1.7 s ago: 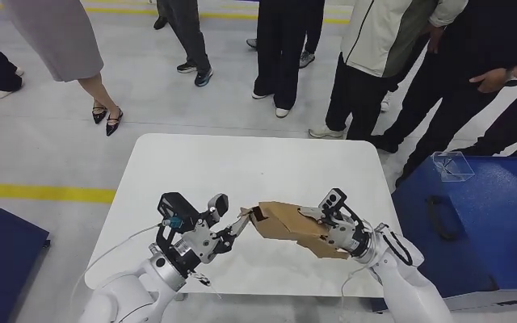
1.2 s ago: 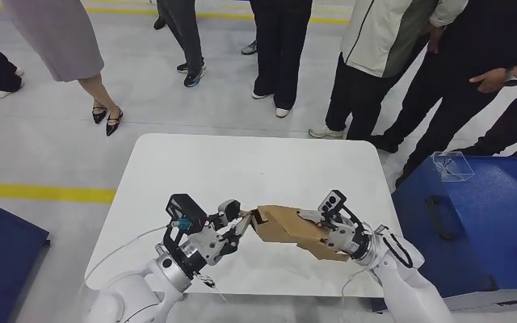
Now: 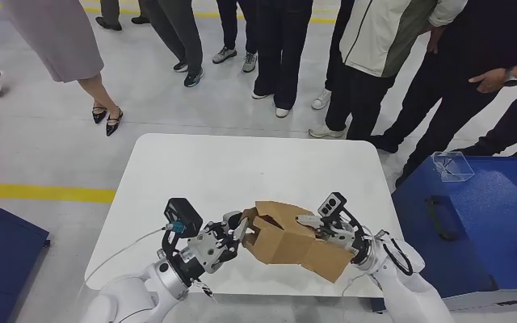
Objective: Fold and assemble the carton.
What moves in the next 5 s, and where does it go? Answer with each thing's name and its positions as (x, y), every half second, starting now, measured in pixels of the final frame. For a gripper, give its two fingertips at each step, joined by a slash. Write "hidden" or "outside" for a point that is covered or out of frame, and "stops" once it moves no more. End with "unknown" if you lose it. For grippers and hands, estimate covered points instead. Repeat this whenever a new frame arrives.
brown cardboard carton: (294, 237) (294, 236) (294, 234) (297, 229) (300, 224) (295, 234) (290, 236) (286, 236) (289, 236) (292, 237) (294, 246)
robot's left gripper: (249, 217)/(250, 217) (212, 193)/(243, 218) (221, 207)/(264, 238) (234, 211)/(277, 240) (208, 205)/(249, 229) (218, 209)/(259, 234) (213, 205)/(253, 224) (215, 204)/(258, 224) (226, 204)/(269, 228) (184, 197)/(224, 213) (214, 209)/(254, 237)
robot's right gripper: (295, 217)/(293, 220) (300, 209)/(300, 209) (300, 215)/(299, 216) (298, 222)/(298, 222) (308, 204)/(307, 204) (299, 216)/(299, 217) (295, 214)/(295, 214) (290, 221)/(290, 221) (288, 222)/(288, 222) (295, 217)/(295, 218) (293, 227)/(293, 228)

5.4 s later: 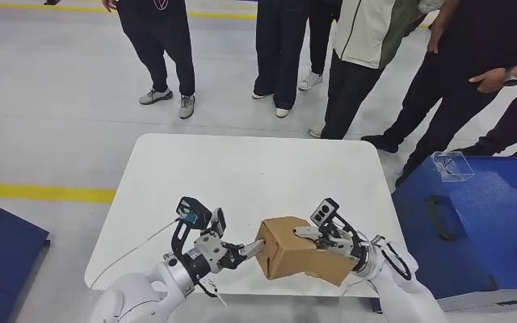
brown cardboard carton: (299, 250) (301, 240) (302, 229) (299, 219) (287, 234) (266, 236) (258, 237) stops
robot's left gripper: (227, 213)/(267, 245) (235, 208)/(277, 239) (213, 201)/(251, 226) (213, 201)/(251, 226) (213, 201)/(251, 226) (213, 201)/(251, 226) (213, 201)/(251, 226) (213, 201)/(251, 226) (206, 209)/(252, 233) (215, 218)/(257, 241) (217, 218)/(258, 240)
robot's right gripper: (292, 230)/(292, 231) (295, 229)/(295, 230) (299, 212)/(298, 213) (287, 194)/(287, 194) (293, 234)/(293, 234) (290, 242)/(280, 248) (290, 206)/(290, 206) (291, 178)/(282, 196) (304, 169)/(286, 201) (294, 182)/(305, 202) (277, 209)/(306, 210)

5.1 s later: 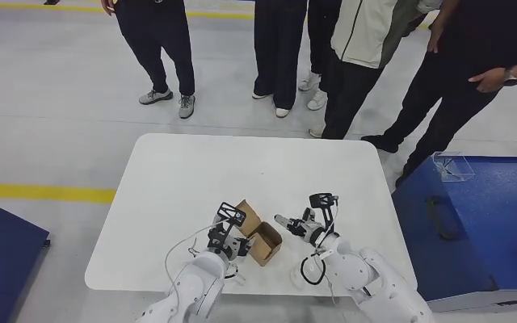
robot's left gripper: (218, 218)/(259, 240) (218, 219)/(259, 241) (218, 219)/(259, 240) (205, 198)/(246, 209) (220, 200)/(254, 206) (226, 202)/(258, 207) (232, 208)/(254, 209) (243, 209)/(262, 223) (253, 215)/(276, 239) (260, 223)/(283, 251) (263, 227)/(288, 255)
robot's right gripper: (274, 217)/(304, 214) (268, 235)/(299, 227) (266, 241)/(299, 229) (275, 230)/(305, 217) (286, 257)/(316, 232) (280, 253)/(311, 229) (281, 258)/(311, 233) (280, 254)/(312, 229) (280, 252)/(312, 227) (280, 245)/(312, 221) (284, 237)/(317, 216)

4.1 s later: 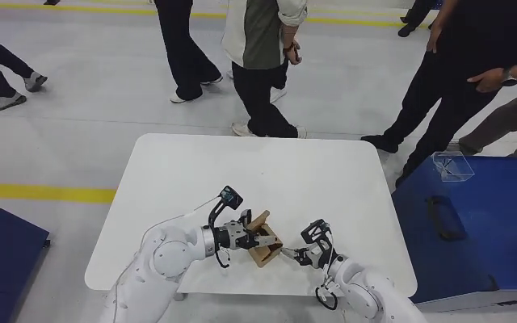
robot's left gripper: (255, 217)/(277, 241) (262, 225)/(285, 253) (263, 226)/(288, 255) (265, 227)/(289, 256) (266, 228)/(290, 257) (265, 229)/(290, 257) (265, 228)/(289, 257) (264, 229)/(288, 258) (264, 231)/(288, 260) (262, 221)/(287, 249) (246, 214)/(266, 254)
robot's right gripper: (280, 252)/(311, 227) (280, 245)/(312, 221) (287, 234)/(319, 215) (281, 247)/(309, 227) (276, 246)/(306, 225) (275, 247)/(306, 226) (276, 244)/(306, 224) (276, 245)/(307, 224) (272, 238)/(305, 220) (270, 233)/(303, 218) (285, 236)/(320, 215)

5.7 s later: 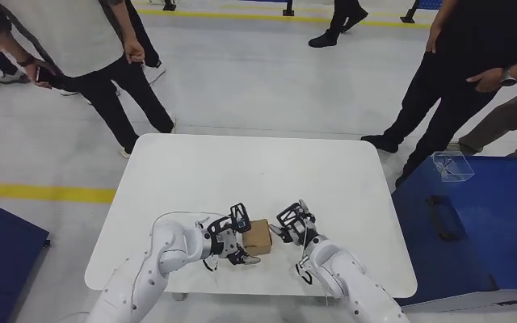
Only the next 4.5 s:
brown cardboard carton: (256, 237) (255, 236) (255, 234) (261, 229) (271, 235) (266, 235) stops
robot's left gripper: (246, 221)/(260, 265) (245, 214)/(263, 256) (246, 212)/(262, 252) (252, 221)/(261, 244) (259, 224)/(269, 229) (251, 226)/(261, 226) (259, 201)/(285, 231) (274, 219)/(285, 232) (276, 224)/(276, 225) (277, 225)/(277, 226)
robot's right gripper: (268, 229)/(302, 203) (272, 216)/(308, 196) (276, 215)/(312, 197) (281, 210)/(317, 194) (300, 199)/(338, 188) (296, 206)/(333, 193) stops

